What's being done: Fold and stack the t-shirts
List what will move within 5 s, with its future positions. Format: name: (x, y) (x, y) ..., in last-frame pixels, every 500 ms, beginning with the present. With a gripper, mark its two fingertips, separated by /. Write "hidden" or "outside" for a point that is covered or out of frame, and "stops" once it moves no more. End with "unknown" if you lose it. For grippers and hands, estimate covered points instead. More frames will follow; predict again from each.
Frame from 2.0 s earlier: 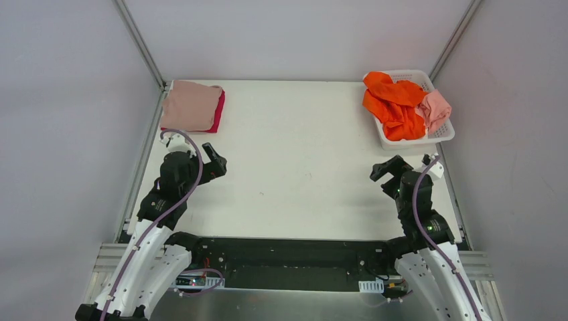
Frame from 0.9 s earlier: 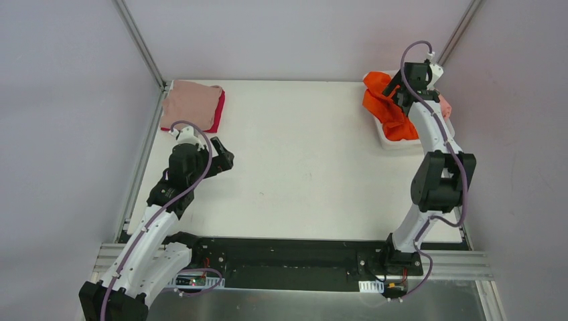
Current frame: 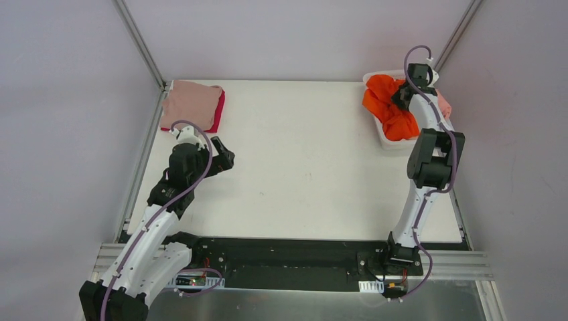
orange t-shirt: (394, 106) (400, 69) (313, 91) (291, 158) (296, 169) (296, 169) (295, 169) (294, 168) (289, 160) (286, 156) (285, 175)
robot's left gripper: (208, 161)/(232, 153) (208, 167)/(231, 159) (209, 172)/(231, 163) (210, 176)/(232, 167) (223, 183)/(244, 173) (236, 179)/(256, 169) (268, 159)/(277, 155) (271, 157)/(271, 156) (245, 124)/(246, 124) (190, 123)/(191, 124) (204, 115)/(205, 115)
robot's right gripper: (397, 102)/(397, 103) (408, 50)/(408, 51) (333, 61)/(334, 61) (298, 149)/(298, 149) (295, 151)/(301, 153) (303, 148)/(326, 153) (314, 197)/(334, 201) (313, 197)/(316, 198) (334, 154)/(334, 154) (377, 139)/(377, 139) (375, 140)/(375, 140)

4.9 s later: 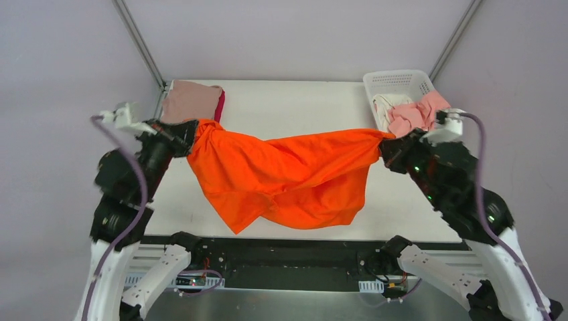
orange t-shirt: (284, 176) (293, 163) (292, 154) (290, 151) (289, 151) (289, 151) (289, 151) (287, 151) (283, 149) (276, 148) (269, 159)
robot's left gripper: (196, 118)/(197, 118) (228, 128)/(229, 128) (225, 122)/(245, 113) (201, 129)/(225, 118) (214, 187)/(232, 175) (231, 179)/(235, 176) (237, 174)/(238, 173) (232, 173)/(233, 172) (230, 166)/(231, 166) (199, 115)/(200, 114) (159, 110)/(160, 110)
robot's right gripper: (379, 141)/(379, 141) (357, 140)/(357, 140) (344, 119)/(359, 128) (347, 123)/(367, 137) (339, 173)/(357, 189) (337, 173)/(353, 189) (331, 183)/(350, 197) (330, 182)/(342, 191) (336, 174)/(336, 174) (361, 122)/(361, 122) (384, 125)/(384, 125)

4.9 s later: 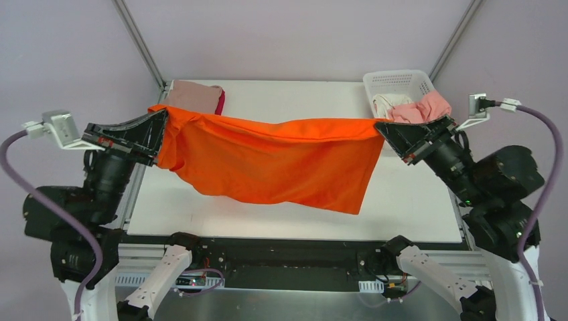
orange t-shirt: (269, 160) (271, 158) (279, 126) (292, 83) (294, 107) (293, 127) (293, 141) (295, 144) (295, 144) (290, 143) (287, 145)
robot's left gripper: (165, 106)/(166, 106) (156, 107)/(157, 108) (209, 49)/(209, 49) (201, 23)/(202, 23) (237, 149)/(238, 149) (243, 180)/(244, 180) (233, 193)/(247, 188) (209, 190)/(229, 177) (219, 180)/(225, 175) (218, 174)/(219, 174) (199, 191)/(215, 179)
robot's right gripper: (377, 121)/(377, 121) (391, 120)/(391, 120) (370, 76)/(370, 76) (388, 42)/(388, 42) (360, 142)/(360, 142) (353, 179)/(353, 179) (360, 189)/(360, 189) (364, 173)/(383, 191) (323, 178)/(344, 188) (320, 171)/(340, 182) (329, 186)/(350, 198)

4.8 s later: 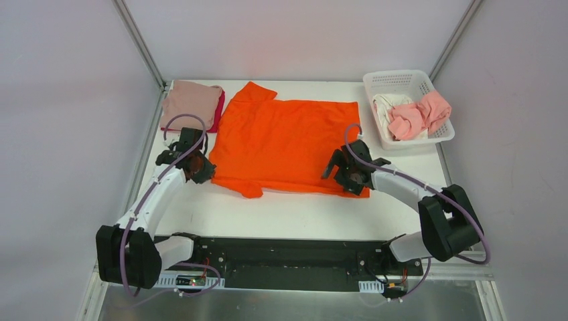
robot's left gripper: (208, 176)/(210, 175) (195, 191)/(217, 173) (198, 205)/(217, 185) (199, 208)/(217, 188) (199, 200)/(218, 180) (223, 184)/(243, 171) (239, 177)/(259, 167) (250, 147)/(268, 138) (253, 152)/(272, 142) (257, 134)/(276, 125) (244, 148)/(265, 140)
robot's right gripper: (324, 177)/(344, 189) (328, 183)/(351, 192) (262, 216)/(281, 204) (256, 209)/(259, 207) (252, 175)/(252, 175) (265, 162)/(265, 162) (265, 166)/(265, 166) (269, 169)/(269, 169) stops

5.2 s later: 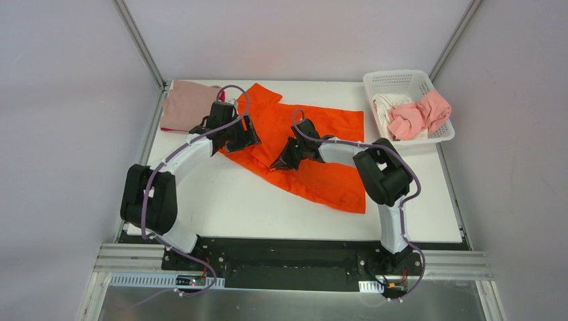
orange t-shirt: (294, 146) (294, 146) (294, 146) (294, 147) (292, 148) (290, 153) (289, 157) (289, 158) (289, 158) (292, 149) (292, 144)
robot's left gripper: (245, 146)/(260, 141) (250, 153)/(259, 149) (257, 153)/(261, 151) (255, 154)/(256, 154) (243, 167)/(244, 167) (227, 200)/(227, 200) (220, 215)/(226, 208) (220, 201)/(238, 182) (244, 143)/(265, 133) (241, 127)/(260, 117) (246, 118)/(264, 110)
robot's right gripper: (272, 167)/(272, 167) (273, 168)/(273, 168) (273, 168)/(273, 168) (272, 166)/(272, 166) (261, 178)/(261, 178) (256, 208)/(257, 209) (251, 222)/(274, 226) (295, 179)/(318, 185) (328, 144)/(350, 153) (332, 131)/(352, 140) (331, 129)/(351, 138)

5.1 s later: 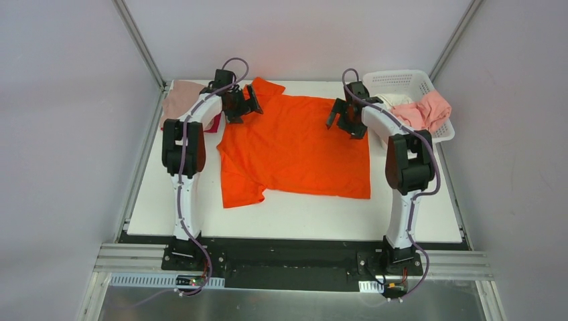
robot's left gripper: (244, 120)/(263, 111) (219, 176)/(241, 164) (218, 206)/(228, 197) (229, 198)/(230, 197) (226, 213)/(227, 213) (225, 218)/(226, 217) (226, 220)/(226, 219) (226, 214)/(227, 214) (240, 160)/(240, 160) (240, 132)/(240, 132) (239, 125)/(240, 124)
robot's right gripper: (330, 128)/(351, 137) (352, 159)/(372, 174) (359, 174)/(376, 192) (360, 181)/(378, 199) (363, 187)/(377, 203) (366, 195)/(372, 203) (369, 201)/(369, 201) (370, 207)/(370, 207) (369, 181)/(369, 181) (369, 160)/(369, 160) (368, 157)/(368, 157)

